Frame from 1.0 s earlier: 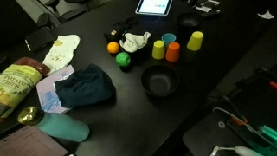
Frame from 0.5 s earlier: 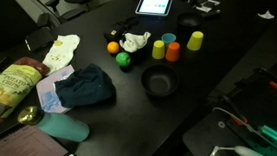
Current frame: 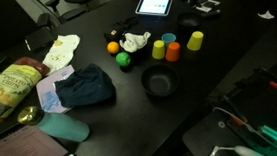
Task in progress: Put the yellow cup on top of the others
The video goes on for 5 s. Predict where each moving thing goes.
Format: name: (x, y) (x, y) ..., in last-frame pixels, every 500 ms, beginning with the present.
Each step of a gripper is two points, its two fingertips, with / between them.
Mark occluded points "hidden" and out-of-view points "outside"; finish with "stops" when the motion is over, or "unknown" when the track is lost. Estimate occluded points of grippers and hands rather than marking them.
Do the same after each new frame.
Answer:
yellow cup: (195, 41) (195, 41) (195, 41) (195, 41) (195, 41) (195, 41) (195, 41) (195, 41) (196, 41) (189, 32) (181, 22)
black robot gripper: outside outside outside outside outside (192, 23)/(216, 19) (190, 28)/(213, 26) (191, 34)/(211, 32) (192, 38)/(206, 35) (183, 29)/(197, 26) (175, 20)/(189, 17)

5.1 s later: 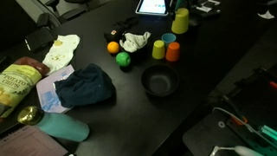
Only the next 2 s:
yellow cup: (180, 21) (176, 26) (171, 32) (170, 35) (168, 35)
black robot gripper: (174, 19)/(187, 16) (169, 25)/(183, 22) (164, 31)/(178, 27) (163, 34)/(177, 30) (162, 34)/(176, 30)

